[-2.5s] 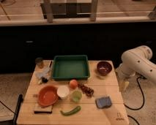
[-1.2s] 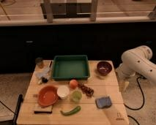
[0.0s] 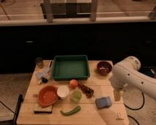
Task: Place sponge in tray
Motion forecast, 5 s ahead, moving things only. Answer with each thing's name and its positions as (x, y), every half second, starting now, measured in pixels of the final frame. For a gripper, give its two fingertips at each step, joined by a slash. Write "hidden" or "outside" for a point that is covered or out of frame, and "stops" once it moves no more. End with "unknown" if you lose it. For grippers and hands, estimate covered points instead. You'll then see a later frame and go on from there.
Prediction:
robot's right gripper: (117, 100)/(110, 82) (115, 103)/(108, 84) (114, 105)/(108, 86) (114, 106)/(108, 88) (114, 108)/(108, 90) (114, 109)/(107, 91) (113, 110)/(106, 93) (112, 111)/(105, 94) (112, 111)/(105, 94) stops

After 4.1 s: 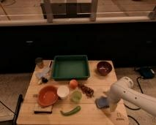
blue sponge: (104, 102) (104, 102) (104, 102) (104, 102) (104, 102) (104, 102) (104, 102) (104, 103) (104, 102) (105, 100) (106, 99)
robot's right gripper: (112, 111)/(104, 94) (111, 111)/(104, 94) (111, 111)/(104, 94) (111, 112)/(104, 95) (110, 112)/(104, 95) (110, 112)/(104, 95) (110, 112)/(104, 96) (109, 111)/(104, 98) (108, 105)/(107, 103) (109, 101)/(108, 100) (109, 98)/(109, 97)

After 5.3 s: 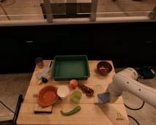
blue sponge: (106, 98) (106, 96) (104, 94) (102, 90) (100, 87) (98, 83) (95, 80) (92, 77) (88, 74) (83, 72) (81, 71)
robot's right gripper: (109, 97)/(108, 96) (109, 95)/(108, 93) (108, 94)/(106, 90) (106, 91)/(104, 87) (103, 85)/(102, 84) (100, 81)/(99, 80) (97, 78)/(97, 77) (95, 76)/(95, 75) (92, 73)/(91, 72) (87, 70)/(86, 69) (84, 69)/(83, 68)

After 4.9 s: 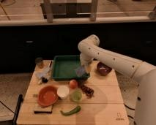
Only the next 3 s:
blue sponge: (82, 71) (80, 70) (78, 70) (77, 70) (76, 70) stops
robot's right gripper: (84, 69)/(84, 68) (82, 69)/(81, 68) (80, 68)/(79, 67) (79, 69)/(78, 68) (78, 69)/(78, 68) (78, 69)/(77, 68) (77, 69)/(76, 68)

